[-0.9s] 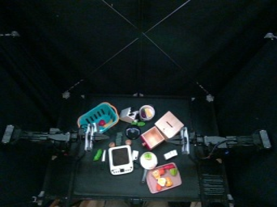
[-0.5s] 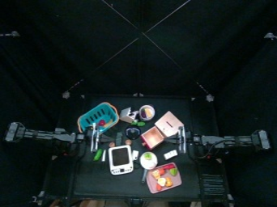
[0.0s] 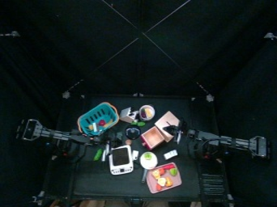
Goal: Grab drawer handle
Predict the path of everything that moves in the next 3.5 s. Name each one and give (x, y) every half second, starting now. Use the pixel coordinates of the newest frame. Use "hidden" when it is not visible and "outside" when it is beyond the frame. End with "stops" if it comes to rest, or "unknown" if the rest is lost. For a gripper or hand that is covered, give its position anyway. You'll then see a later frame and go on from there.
robot's left gripper: (122, 145) (133, 149) (138, 147) (140, 146) (141, 144) (144, 146) stops
robot's right gripper: (167, 129) (172, 125) (173, 126) (174, 127) stops

